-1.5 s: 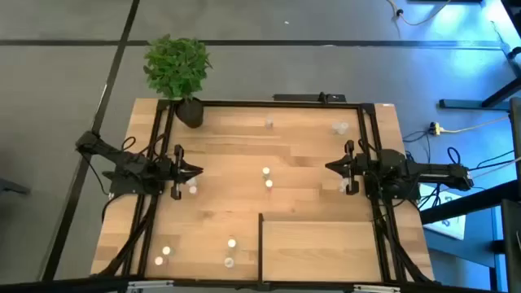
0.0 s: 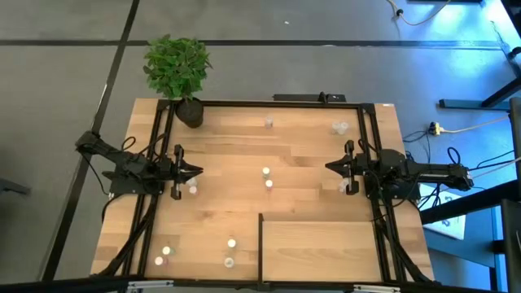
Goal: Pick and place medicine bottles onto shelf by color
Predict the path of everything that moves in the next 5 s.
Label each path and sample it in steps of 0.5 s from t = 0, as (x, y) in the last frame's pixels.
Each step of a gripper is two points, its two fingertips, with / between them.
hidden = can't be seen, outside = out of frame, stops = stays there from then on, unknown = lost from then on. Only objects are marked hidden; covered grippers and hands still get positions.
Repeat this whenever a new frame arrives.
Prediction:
robot's left gripper: (203, 170)/(203, 172) (203, 170)/(203, 172) (203, 170)/(203, 172) (189, 164)/(189, 166) (203, 165)/(202, 166) (209, 174)/(210, 175) (211, 178)/(212, 180) (209, 178)/(210, 179) (204, 182)/(205, 183) (205, 184)/(206, 185) (209, 185)/(210, 187)
robot's right gripper: (325, 166)/(325, 165) (327, 174)/(327, 173) (330, 181)/(330, 180) (327, 169)/(327, 168) (328, 169)/(327, 168) (331, 159)/(331, 158) (324, 164)/(324, 163) (320, 175)/(320, 174) (320, 175)/(320, 174) (322, 181)/(321, 180) (319, 171)/(319, 170)

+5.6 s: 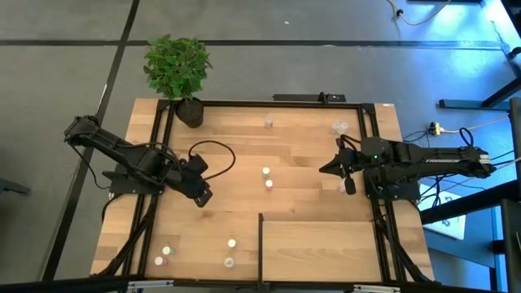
robot's left gripper: (208, 185)/(209, 186) (201, 183)/(208, 186) (189, 181)/(205, 184) (188, 174)/(204, 182) (182, 172)/(198, 178) (183, 176)/(199, 181) (182, 177)/(198, 182) (184, 177)/(196, 182) (185, 177)/(195, 180) (188, 177)/(194, 180) (199, 170)/(205, 173)

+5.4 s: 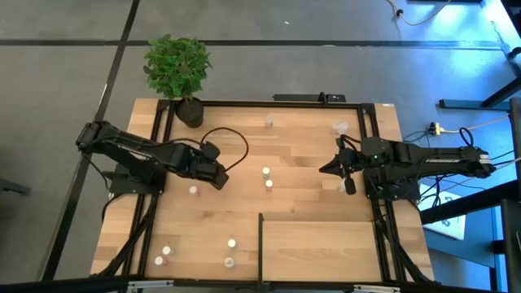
white medicine bottle: hidden (234, 169) hidden hidden hidden hidden hidden hidden hidden (249, 175) (249, 175)
robot's left gripper: (212, 163)/(217, 168) (230, 164)/(234, 169) (238, 171)/(241, 177) (241, 173)/(244, 179) (249, 170)/(252, 175) (249, 171)/(252, 176) (248, 171)/(252, 177) (248, 169)/(253, 177) (248, 165)/(254, 174) (242, 155)/(248, 166) (237, 175)/(243, 187)

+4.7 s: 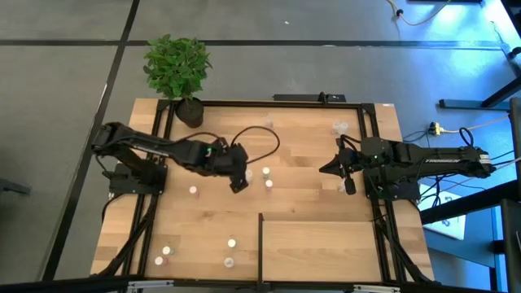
robot's left gripper: (239, 159)/(245, 171) (232, 178)/(239, 190) (224, 176)/(232, 186) (224, 174)/(232, 184) (227, 175)/(235, 184) (227, 174)/(235, 184) (226, 171)/(234, 181) (222, 178)/(230, 188) (209, 180)/(218, 190) stops
robot's right gripper: (319, 171)/(319, 170) (319, 171)/(319, 170) (319, 171)/(319, 170) (318, 171)/(318, 170) (314, 170)/(314, 162) (312, 167)/(312, 152) (302, 164)/(301, 150) (283, 168)/(279, 155) (259, 167)/(256, 154) (251, 173)/(247, 162) (249, 177)/(245, 166)

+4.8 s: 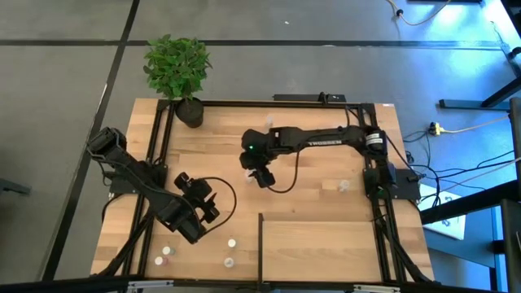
white medicine bottle: (249, 175) (249, 175) (249, 175) (249, 175) (249, 175) (249, 175) (248, 174) hidden hidden hidden (317, 188)
robot's left gripper: (207, 183)/(216, 193) (207, 183)/(216, 193) (206, 182)/(215, 192) (206, 182)/(215, 192) (206, 182)/(215, 192) (206, 182)/(215, 192) (206, 182)/(215, 192) (207, 182)/(216, 192) (214, 182)/(222, 193) (225, 188)/(231, 200) (229, 191)/(235, 203)
robot's right gripper: (250, 177)/(246, 166) (249, 177)/(245, 166) (249, 178)/(246, 168) (249, 179)/(246, 169) (249, 179)/(246, 171) (248, 178)/(246, 171) (247, 178)/(245, 171) (249, 170)/(247, 163) (263, 161)/(262, 152) (292, 173)/(291, 163) (310, 189)/(310, 180)

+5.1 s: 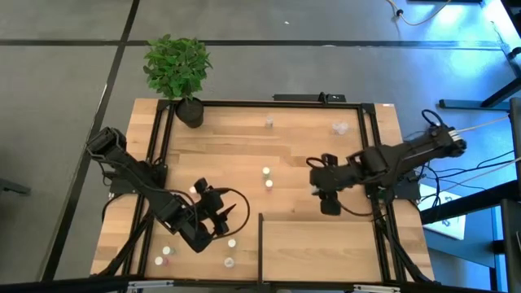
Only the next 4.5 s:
white medicine bottle: (317, 188) (332, 220) (342, 249) (344, 260) (346, 268) stops
robot's left gripper: (229, 192)/(236, 205) (230, 202)/(236, 216) (232, 223)/(235, 239) (230, 229)/(232, 245) (231, 237)/(230, 254) stops
robot's right gripper: (313, 195)/(313, 186) (332, 226)/(331, 216) (343, 253)/(342, 243) (345, 271)/(343, 260) (348, 273)/(345, 262) stops

